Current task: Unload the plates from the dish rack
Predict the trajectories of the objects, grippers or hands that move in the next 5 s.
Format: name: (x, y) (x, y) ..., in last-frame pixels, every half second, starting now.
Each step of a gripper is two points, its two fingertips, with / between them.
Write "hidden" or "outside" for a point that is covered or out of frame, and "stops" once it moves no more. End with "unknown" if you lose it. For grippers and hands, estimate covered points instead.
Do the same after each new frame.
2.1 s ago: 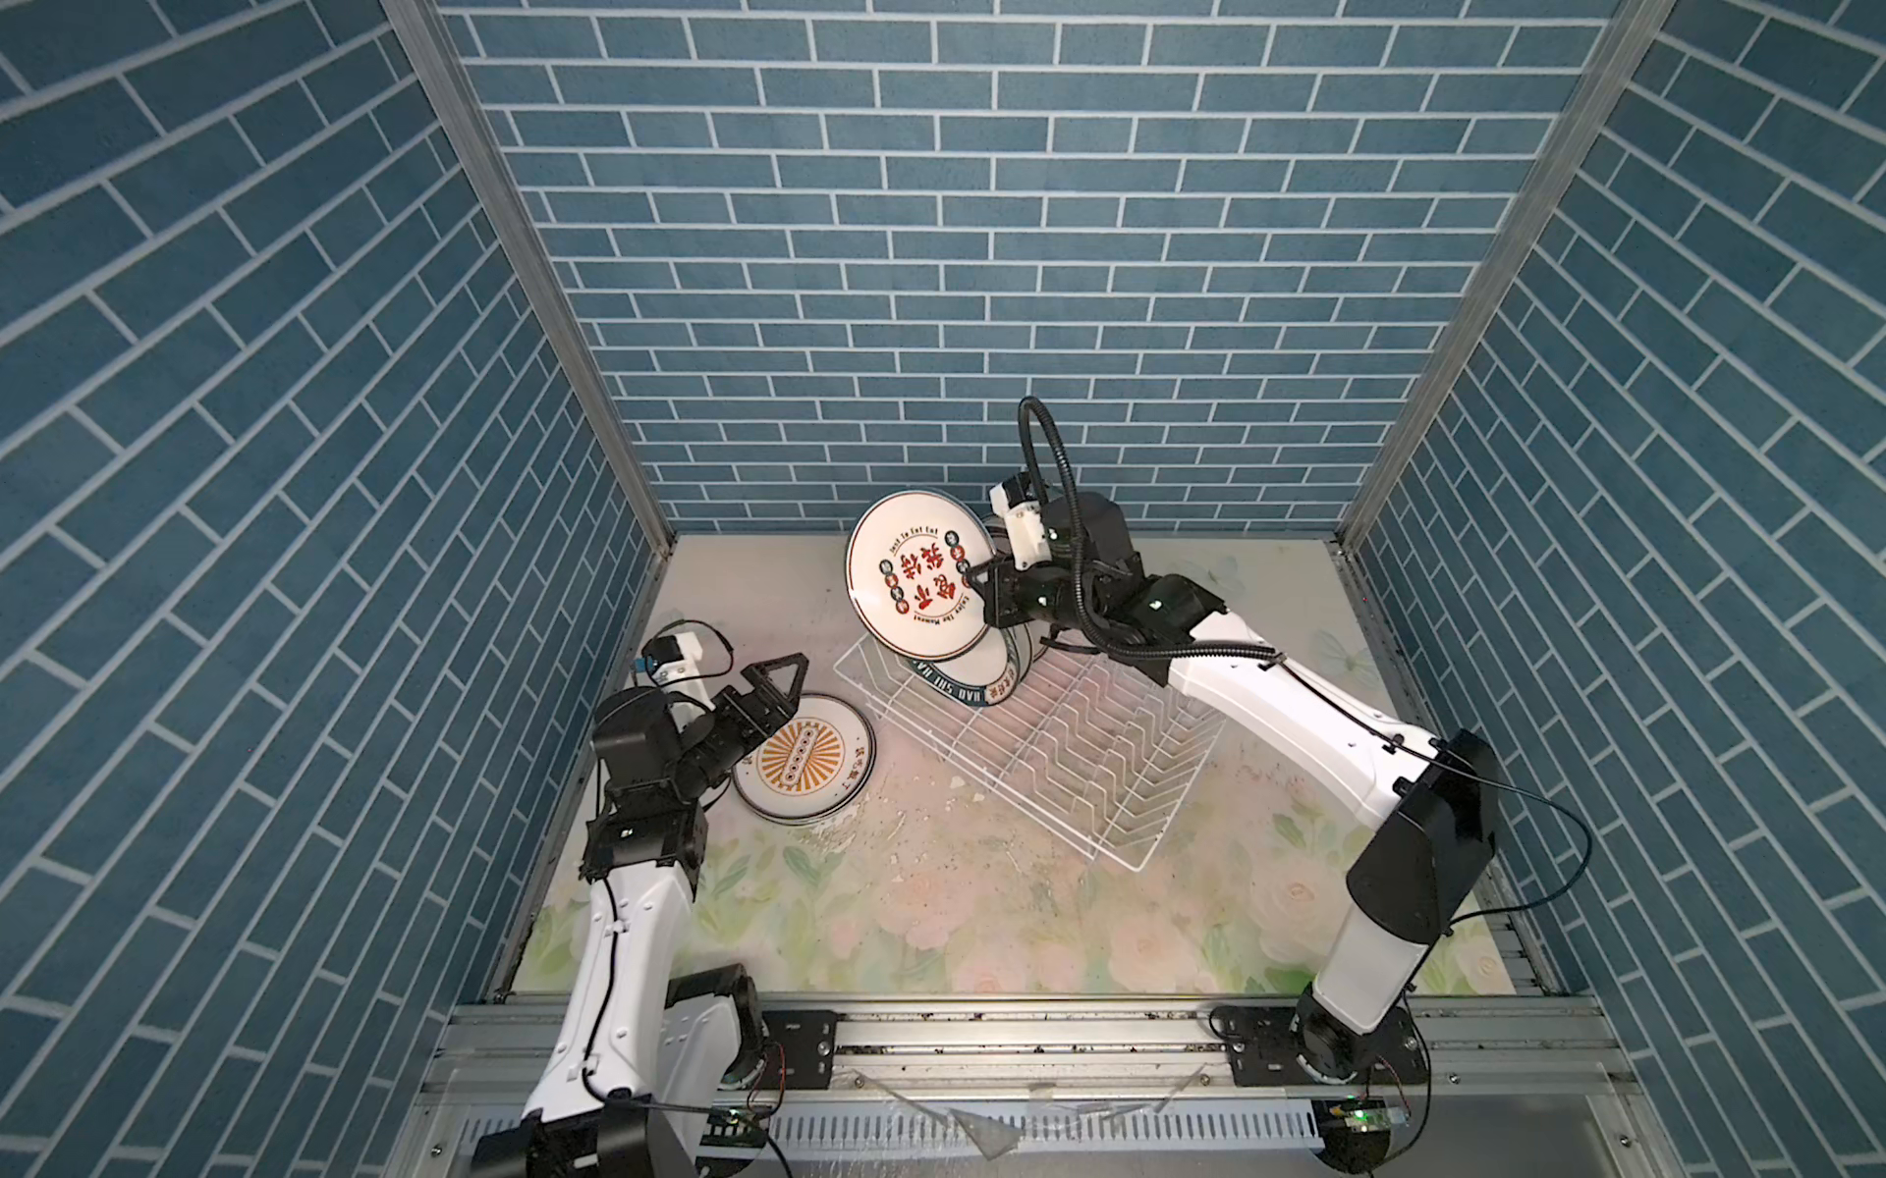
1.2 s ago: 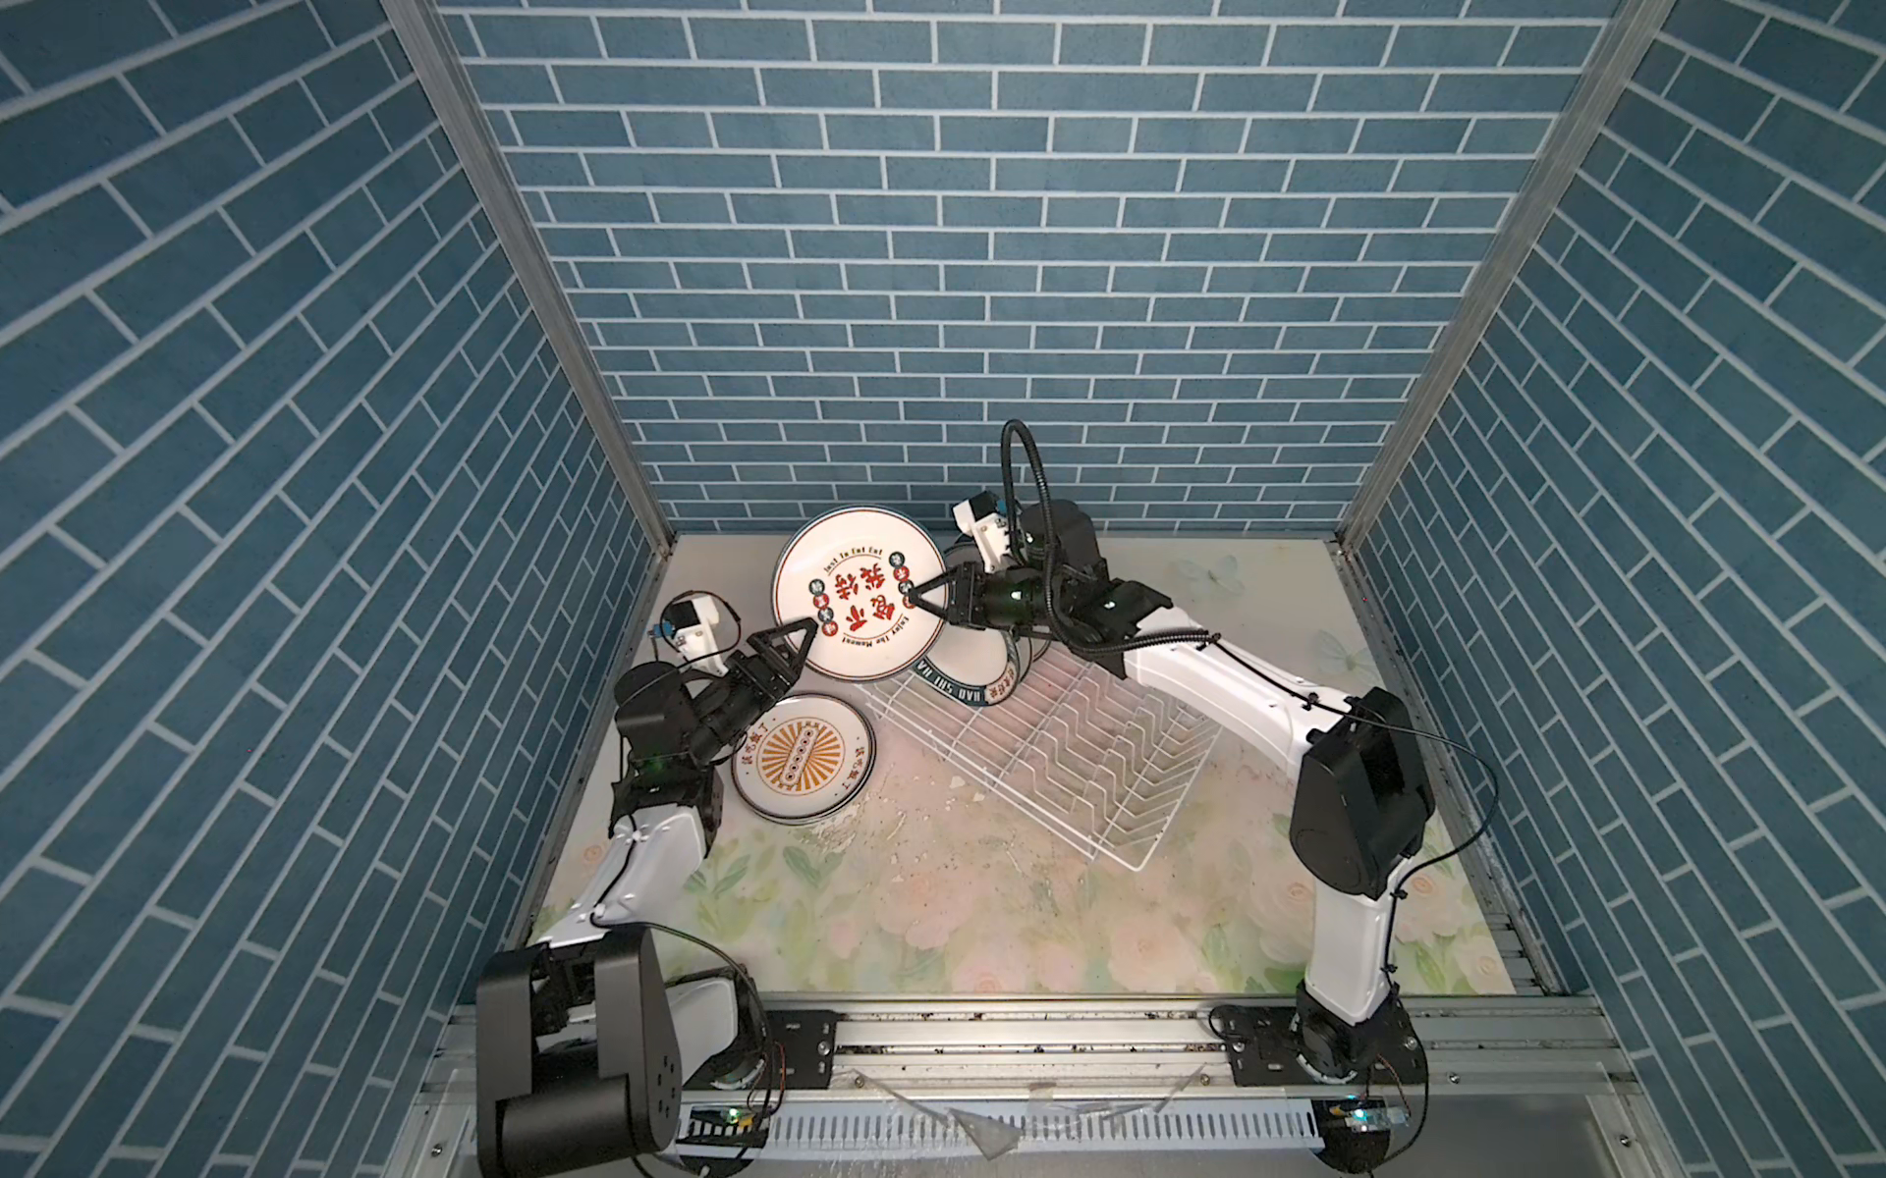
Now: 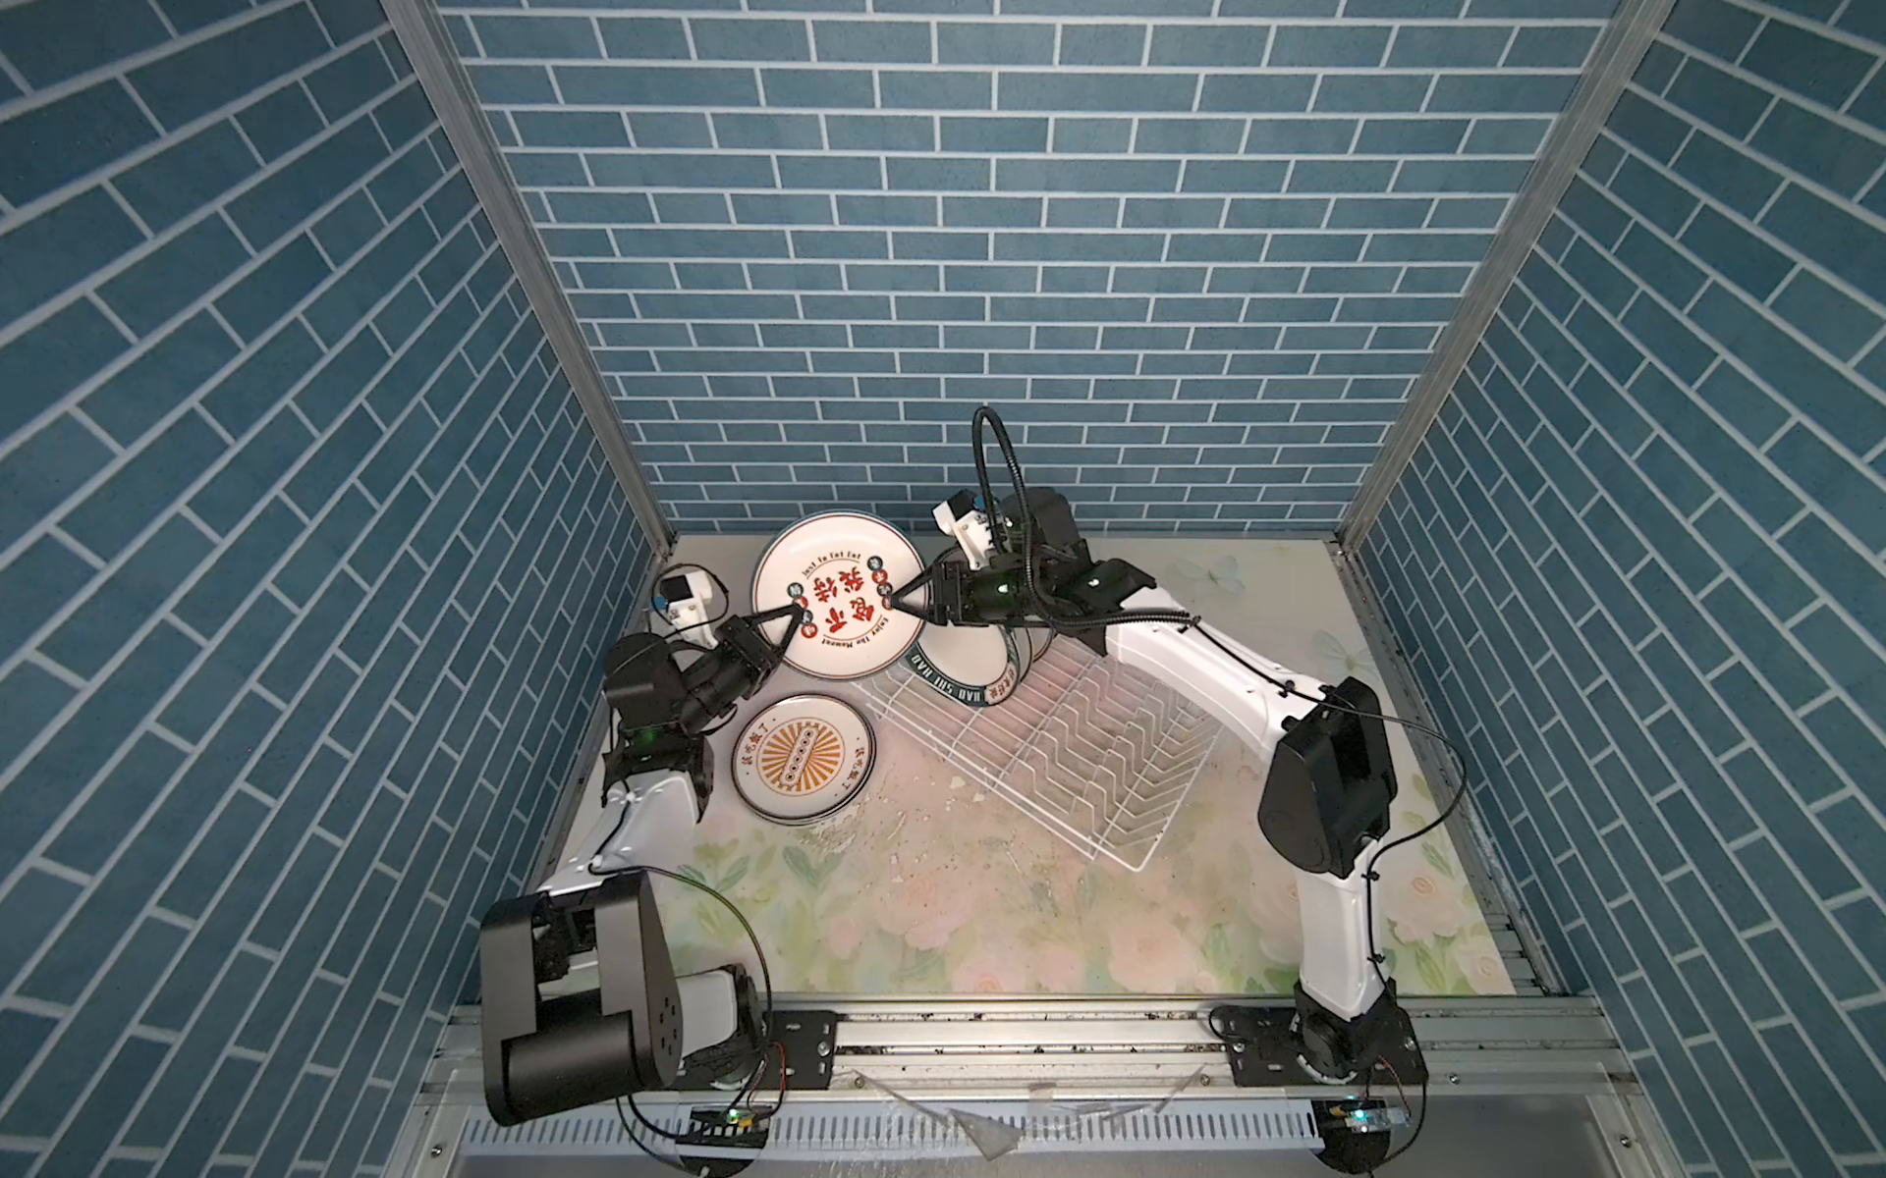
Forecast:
white plate with red characters: (840, 595) (746, 577) (751, 610) (752, 618) (754, 626) stops
plate with green lettered rim: (958, 639) (958, 639) (958, 639) (958, 639) (958, 639) (957, 639) (955, 642) (960, 642) (943, 627) (920, 608) (897, 590)
robot's left gripper: (797, 611)/(798, 608) (707, 601)/(709, 596) (714, 629)/(716, 625) (717, 647)/(720, 641) (713, 663)/(723, 644) (687, 680)/(711, 632) (683, 715)/(711, 657) (736, 692)/(782, 646) (750, 698)/(807, 661) (796, 694)/(849, 669) (830, 645)/(867, 625)
robot's right gripper: (895, 599)/(919, 601) (993, 606)/(1029, 598) (1024, 625)/(1055, 616) (1010, 640)/(1041, 626) (994, 644)/(1025, 631) (979, 633)/(1007, 619) (974, 635)/(989, 627) (993, 632)/(997, 630) (989, 623)/(992, 620) (1011, 569)/(1015, 567) (952, 583)/(955, 583)

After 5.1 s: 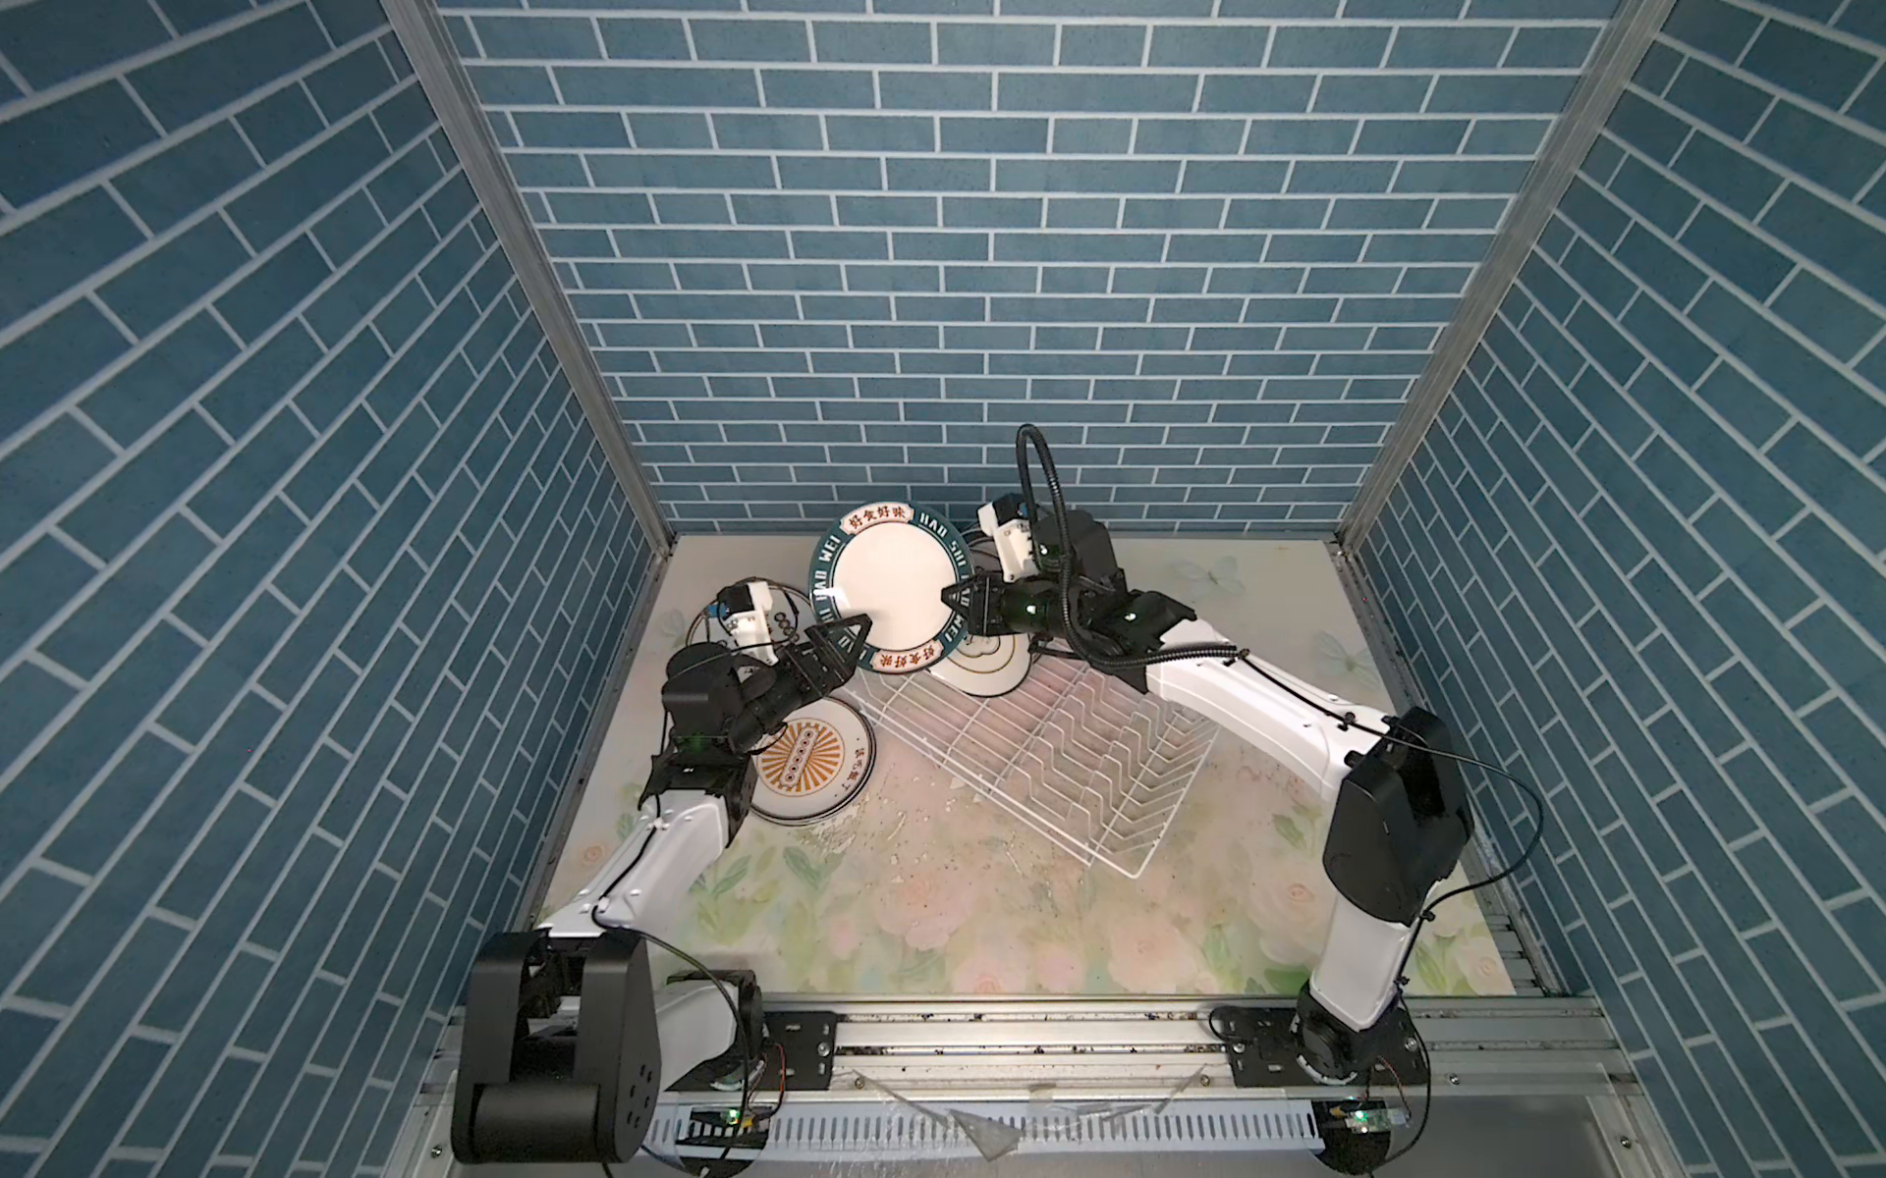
plate with green lettered rim: (893, 586) (877, 584) (832, 590) (763, 604) (743, 608) (746, 618) (747, 626) stops
robot's left gripper: (832, 640)/(868, 620) (852, 620)/(862, 611) (836, 608)/(839, 605) (741, 630)/(743, 624) (723, 632)/(726, 626) (726, 642)/(729, 635) (720, 645)/(727, 632) (713, 670)/(731, 643) (700, 677)/(731, 638) (707, 688)/(739, 649) (702, 697)/(741, 649)
robot's right gripper: (944, 593)/(947, 593) (923, 603)/(925, 603) (909, 595)/(921, 596) (959, 600)/(993, 591) (1023, 612)/(1060, 597) (1026, 627)/(1063, 611) (1023, 637)/(1058, 620) (1009, 652)/(1043, 634) (997, 640)/(1029, 622) stops

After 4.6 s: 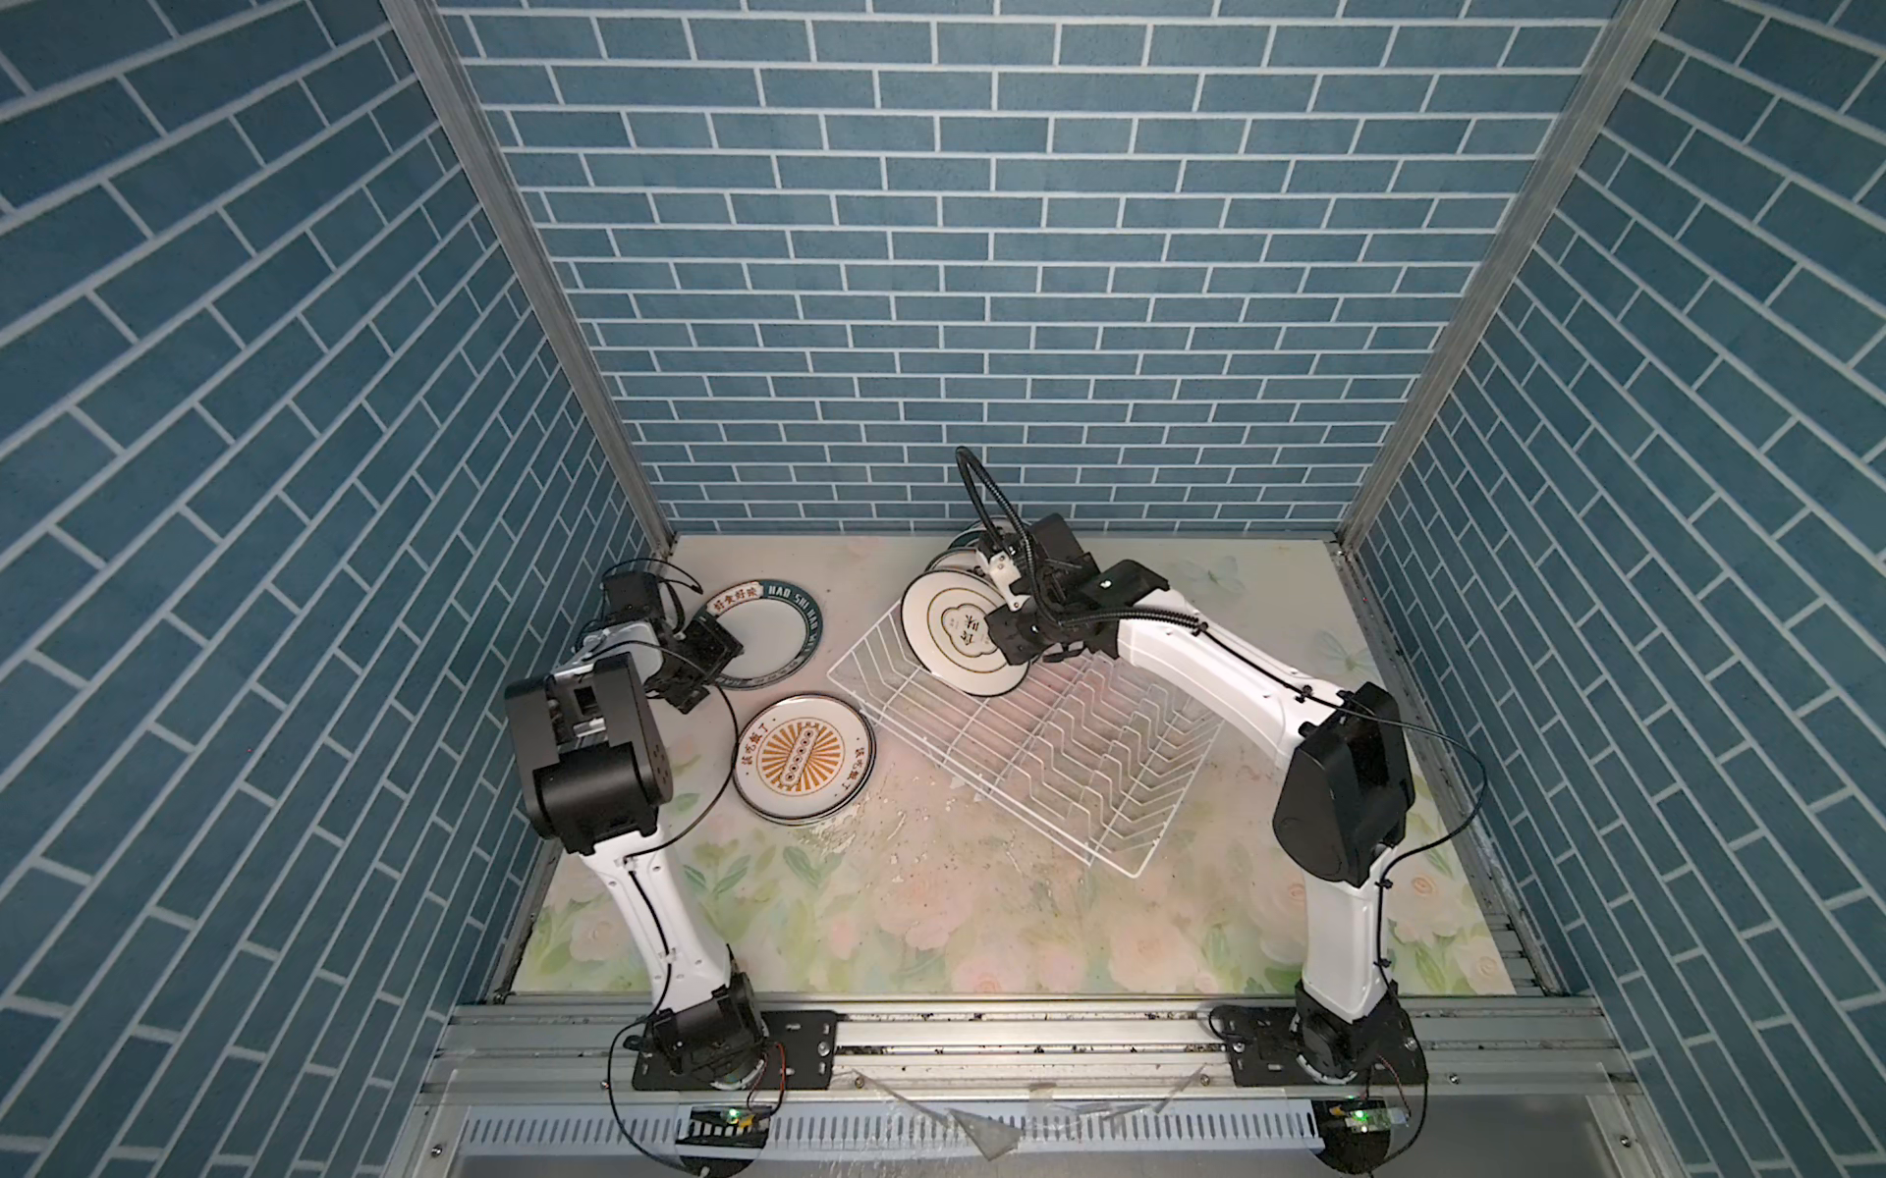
white plate with black flower outline: (967, 630) (963, 633) (961, 633) (961, 636) (963, 638) (962, 633) (941, 605) (907, 575) (883, 554) (875, 557) (847, 567)
robot's left gripper: (707, 688)/(739, 649) (698, 700)/(739, 650) (696, 707)/(738, 656) (697, 709)/(738, 658) (697, 710)/(739, 659) (696, 709)/(737, 658) (689, 692)/(731, 639) (763, 619)/(799, 584) (768, 625)/(796, 592) (762, 622)/(788, 593) (788, 607)/(799, 589)
robot's right gripper: (993, 636)/(1023, 617) (992, 642)/(1011, 628) (992, 629)/(997, 625) (995, 627)/(997, 625) (996, 629)/(999, 626) (1000, 626)/(1003, 622) (997, 604)/(1000, 601) (939, 571)/(943, 571) (933, 568)/(935, 568) (921, 571)/(923, 572) (891, 579)/(893, 580)

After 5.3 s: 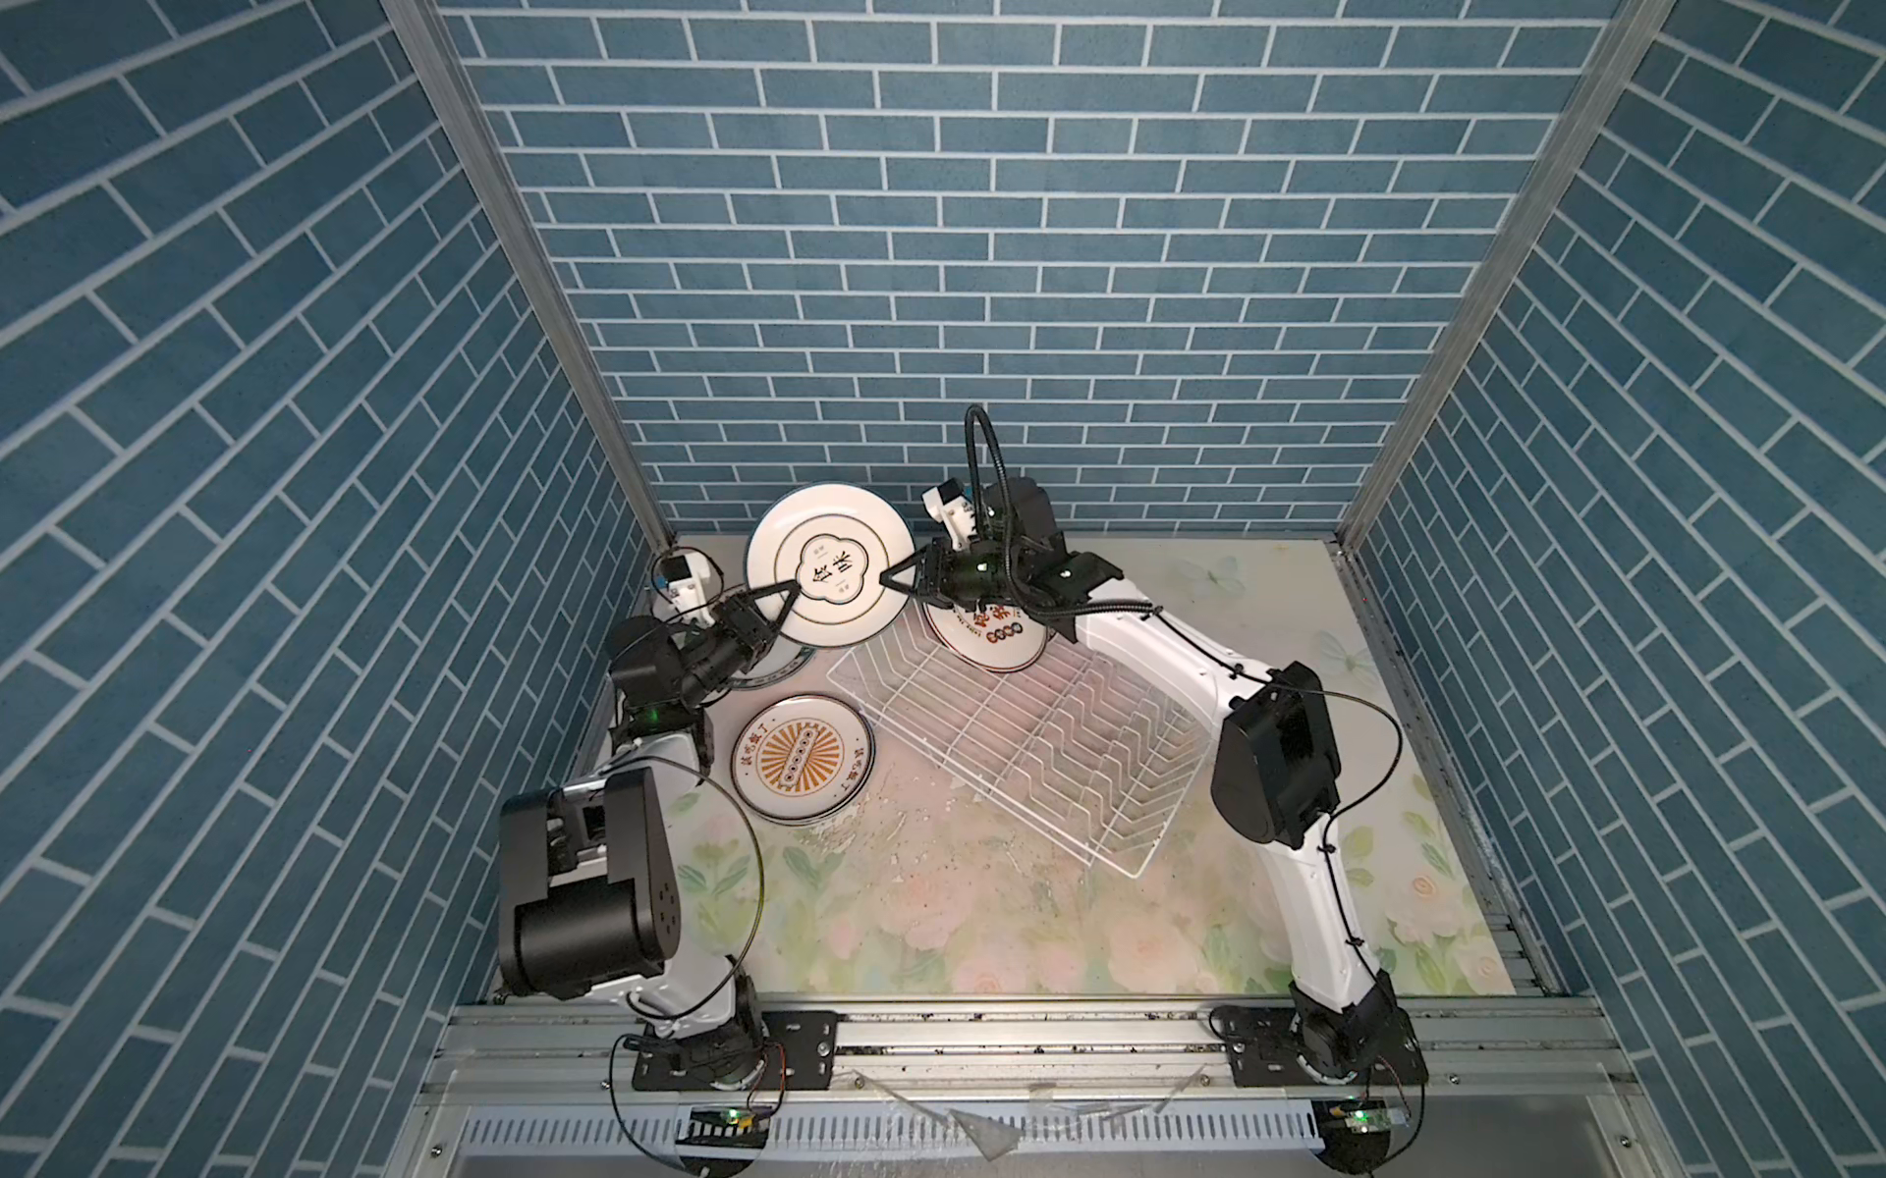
white plate with black flower outline: (831, 565) (816, 577) (763, 587) (719, 606) (722, 621) (734, 626) (745, 628) stops
robot's left gripper: (793, 593)/(796, 585) (797, 602)/(798, 599) (705, 605)/(706, 601) (689, 645)/(691, 640) (690, 641)/(692, 637) (699, 638)/(708, 625) (700, 661)/(721, 638) (691, 670)/(732, 637) (681, 678)/(739, 638) (695, 713)/(753, 668) (708, 702)/(764, 659)
robot's right gripper: (881, 578)/(883, 580) (873, 589)/(888, 596) (928, 601)/(962, 598) (1013, 633)/(1052, 621) (1023, 657)/(1063, 644) (1030, 655)/(1070, 642) (1031, 655)/(1071, 643) (1031, 660)/(1071, 646) (1037, 657)/(1075, 640) (1013, 611)/(1045, 595) (1012, 606)/(1036, 589)

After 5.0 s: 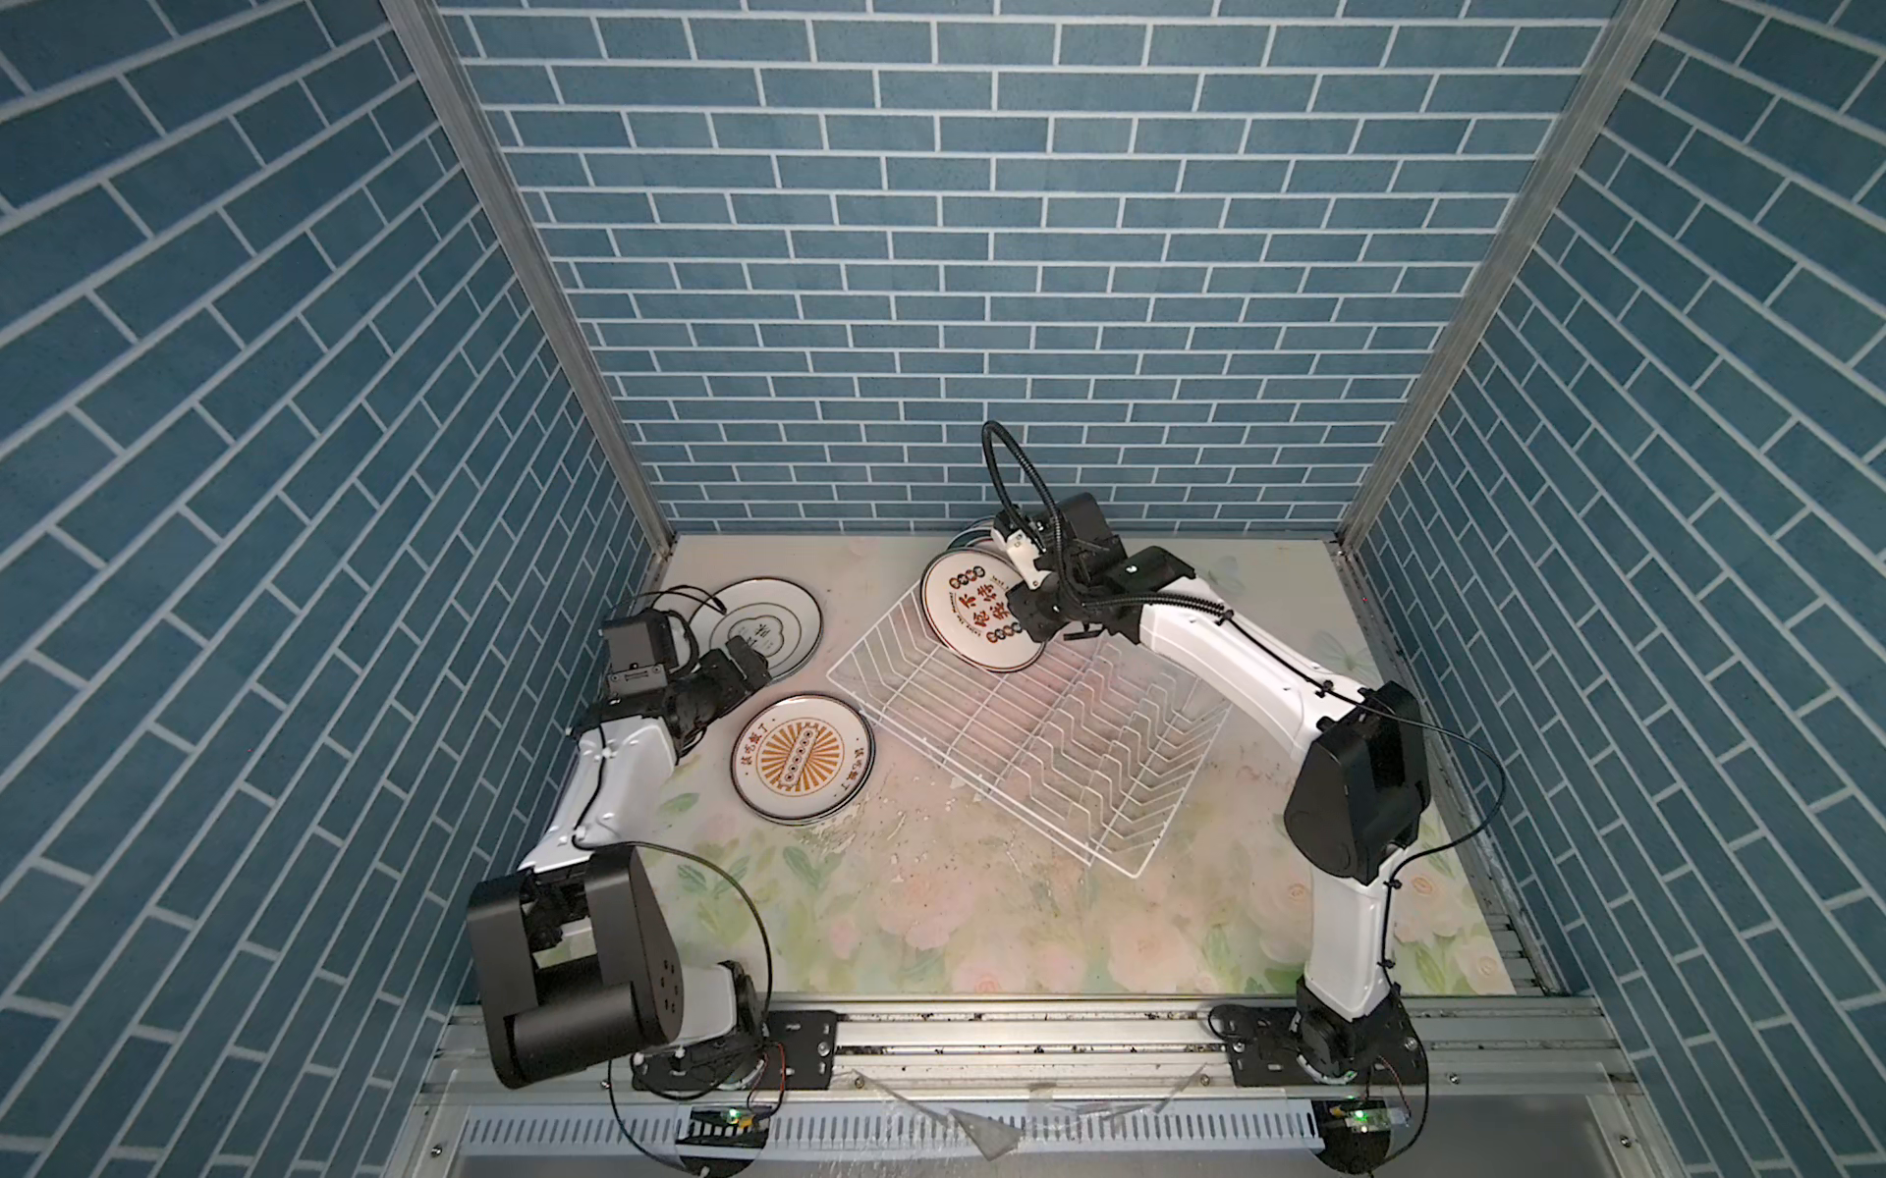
white plate with red characters: (984, 607) (984, 607) (983, 610) (981, 613) (984, 614) (985, 616) (958, 603) (921, 579) (887, 565) (866, 570) (829, 572)
robot's left gripper: (708, 703)/(764, 660) (708, 695)/(763, 652) (711, 693)/(766, 651) (712, 691)/(768, 650) (716, 692)/(769, 650) (724, 687)/(777, 646) (764, 651)/(811, 617) (787, 611)/(822, 586) (810, 598)/(830, 579) (825, 595)/(828, 591) (822, 596)/(824, 594)
robot's right gripper: (1012, 607)/(1037, 590) (1012, 597)/(1035, 581) (1001, 600)/(1014, 590) (1002, 603)/(1008, 598) (1004, 599)/(1006, 597) (1015, 602)/(1018, 599) (1005, 564)/(1009, 561) (966, 556)/(969, 556) (931, 564)/(933, 565) (913, 576)/(915, 578) (910, 574)/(928, 580)

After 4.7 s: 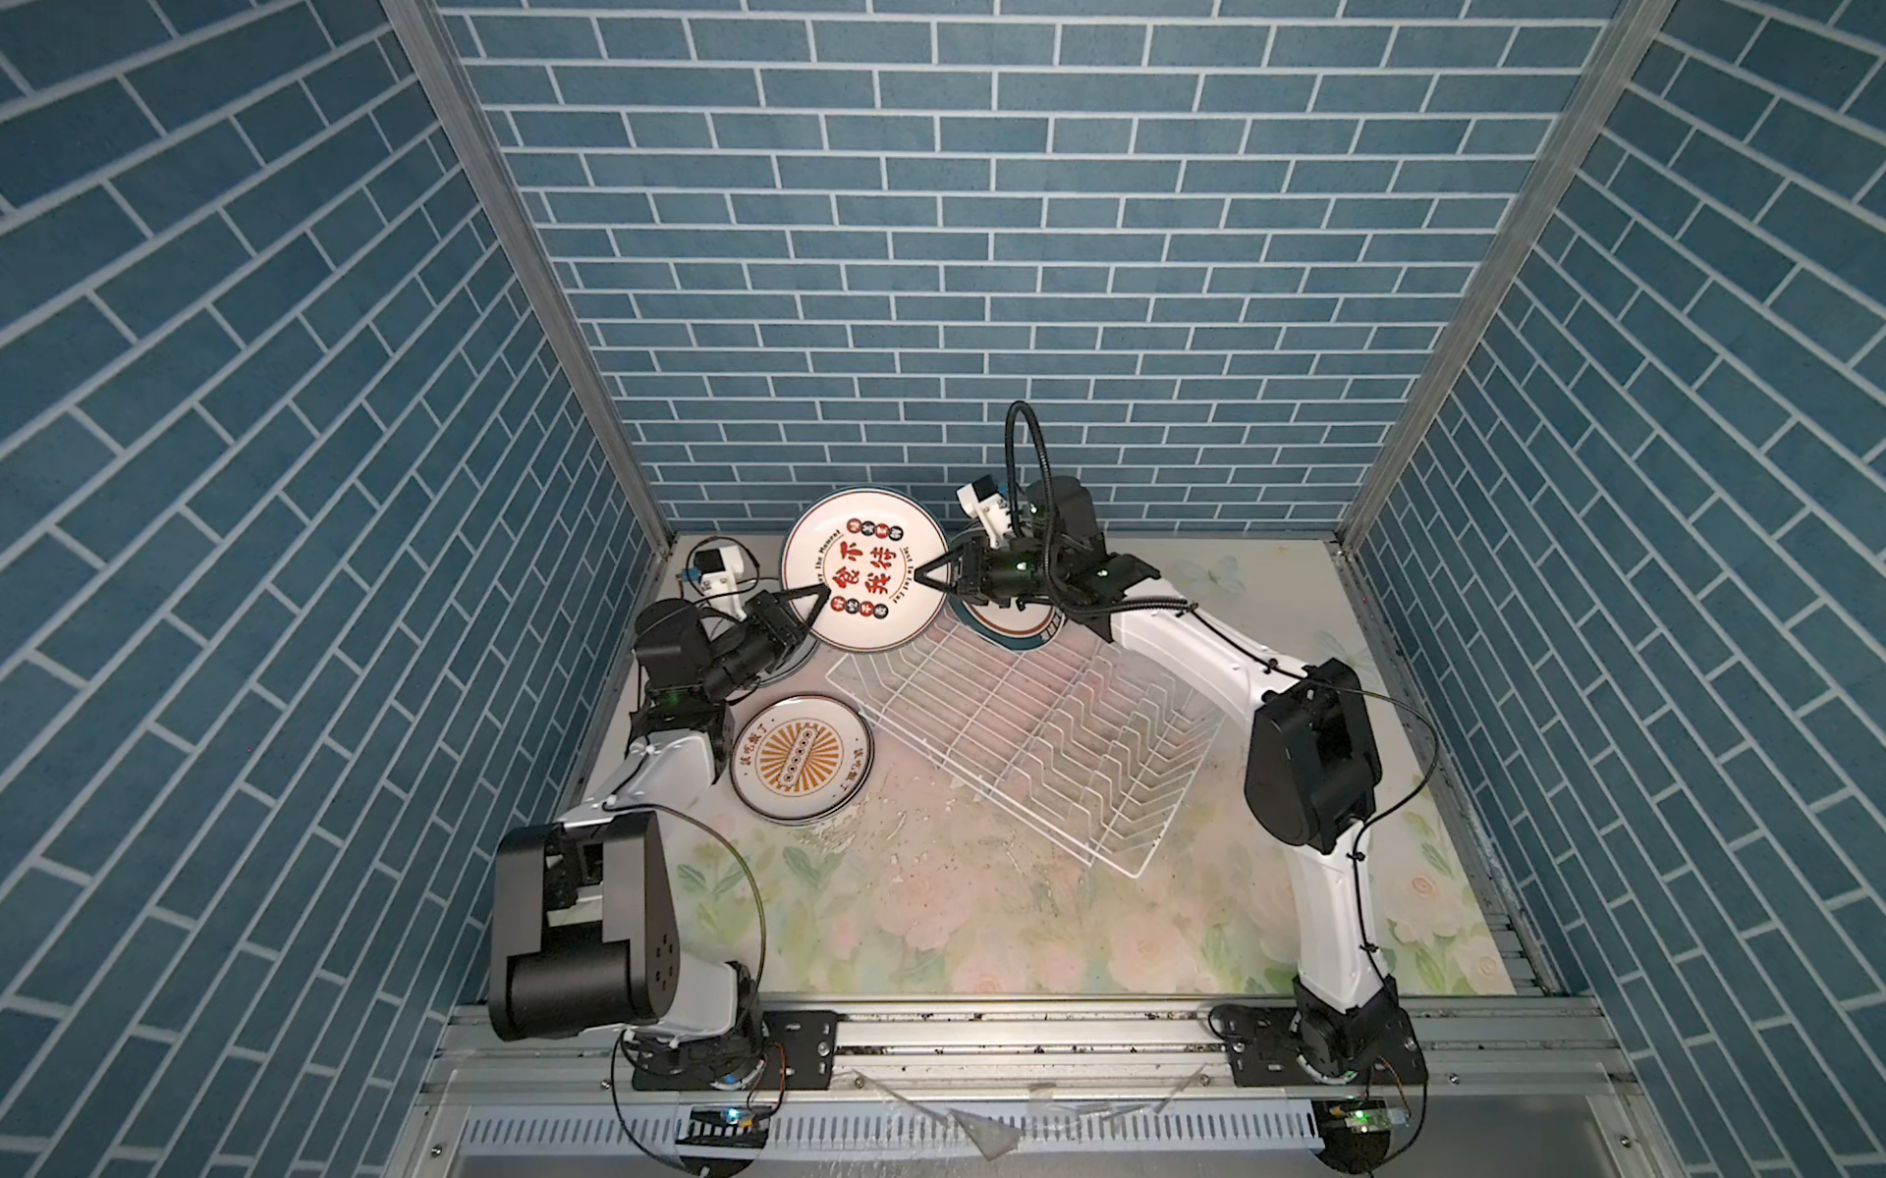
white plate with red characters: (866, 568) (797, 575) (751, 593) (740, 613) (738, 622) (738, 627) (746, 627) stops
robot's left gripper: (825, 592)/(826, 590) (778, 602)/(780, 599) (705, 608)/(707, 605) (704, 632)/(706, 628) (702, 640)/(709, 630) (687, 656)/(707, 629) (695, 671)/(724, 641) (686, 685)/(735, 638) (713, 689)/(760, 642) (756, 686)/(806, 647) (757, 690)/(808, 653)
robot's right gripper: (913, 577)/(915, 577) (933, 584)/(960, 586) (1036, 588)/(1076, 577) (1100, 637)/(1143, 623) (1099, 641)/(1142, 627) (1097, 646)/(1139, 632) (1095, 647)/(1137, 634) (1087, 644)/(1128, 630) (1044, 594)/(1080, 576) (1024, 570)/(1056, 553) (1021, 571)/(1050, 556)

